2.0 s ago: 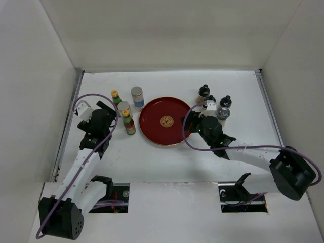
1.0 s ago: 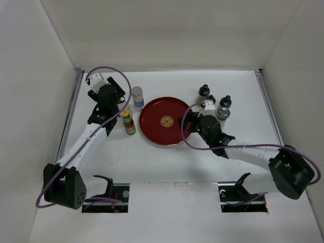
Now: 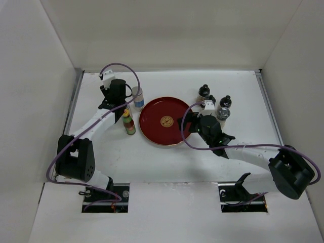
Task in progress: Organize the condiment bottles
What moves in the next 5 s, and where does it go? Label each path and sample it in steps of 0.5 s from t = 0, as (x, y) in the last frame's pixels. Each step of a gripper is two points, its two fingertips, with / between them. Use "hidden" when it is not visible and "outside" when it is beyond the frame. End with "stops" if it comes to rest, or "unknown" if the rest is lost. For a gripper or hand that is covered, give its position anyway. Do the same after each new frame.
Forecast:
yellow-capped sauce bottle: hidden hidden (143, 81) (154, 83) (161, 94) stops
silver-lidded shaker with blue label: (138, 98) (138, 98) (138, 98) hidden (139, 97) (139, 97) hidden (139, 97) (139, 97) (140, 93) (150, 102)
robot's left gripper: (111, 94)/(117, 92) (108, 84)/(115, 81) (130, 65)/(137, 63) (144, 68)/(152, 67) (157, 82)/(164, 82) (157, 84)/(164, 83) (150, 76)/(166, 74) (129, 81)/(144, 78) (132, 90)/(144, 88) (133, 88)/(144, 87) (143, 92)/(154, 92)

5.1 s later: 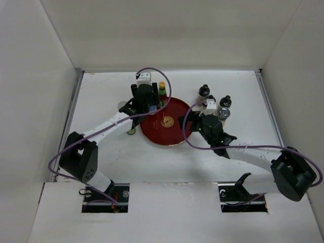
yellow-capped sauce bottle: (129, 123) (129, 123) (129, 123) (129, 123) (129, 123) (133, 121) (139, 118) hidden hidden (145, 114) (145, 114)
robot's left gripper: (143, 94)/(155, 94) (145, 98)/(159, 97) (131, 92)/(142, 90) (121, 110)/(131, 107) (121, 112)/(130, 110) (122, 114)/(129, 113) (136, 104)/(144, 104) (144, 103)/(151, 103) (138, 104)/(153, 103) (120, 98)/(138, 94) (116, 108)/(130, 103)

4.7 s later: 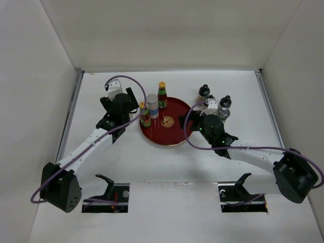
silver-lidded white shaker: hidden hidden hidden (134, 107) (151, 125) hidden (153, 129) stops
robot's left gripper: (115, 104)/(131, 98) (116, 107)/(129, 103) (111, 110)/(122, 106) (125, 100)/(139, 99) (152, 115)/(164, 118) (148, 119)/(160, 120) (144, 115)/(163, 116) (125, 110)/(130, 108) (112, 125)/(117, 121) (116, 125)/(122, 121) (115, 125)/(121, 120)
robot's right gripper: (179, 116)/(194, 116) (179, 116)/(194, 116) (179, 116)/(194, 116) (179, 116)/(194, 116) (182, 115)/(197, 115) (182, 115)/(197, 115) (182, 115)/(197, 115) (191, 110)/(195, 110) (202, 90)/(218, 93) (203, 95)/(219, 97) (203, 99)/(215, 100)

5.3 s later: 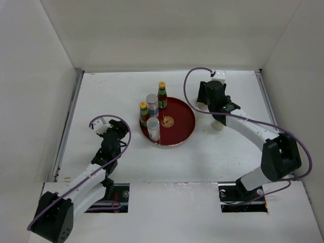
dark-lidded spice jar: (205, 100) (179, 108) (168, 115) stops
black-capped brown spice bottle: hidden hidden (203, 95) (203, 95) (202, 95) (198, 98) (182, 105) stops
clear-topped spice grinder: (221, 118) hidden (221, 118) (221, 118) (221, 118) (221, 118) (221, 118) hidden (221, 118) (220, 118) (215, 116)
robot's right gripper: (201, 94)/(214, 95) (167, 108)/(179, 106) (163, 103)/(179, 100) (196, 86)/(212, 88) (196, 89)/(208, 90) (195, 90)/(206, 91) (177, 102)/(189, 102) (187, 93)/(203, 94) (218, 112)/(235, 118) (215, 114)/(231, 119) (215, 109)/(227, 112)

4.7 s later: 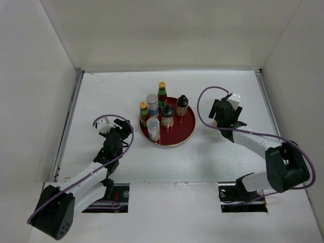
clear-topped spice grinder: (220, 118) (209, 115) (182, 126) (175, 129) stops
black-capped white spice bottle: hidden hidden (224, 106) (224, 106) (224, 106) (222, 106) (217, 106) (199, 113) (188, 117) stops
robot's right gripper: (215, 111)/(230, 116) (205, 108)/(217, 110) (173, 121)/(185, 120) (168, 117)/(185, 114) (217, 92)/(233, 98) (218, 96)/(230, 100) (218, 100)/(229, 104) (189, 104)/(200, 105) (180, 110)/(196, 110) (199, 94)/(216, 98) (210, 110)/(224, 117)

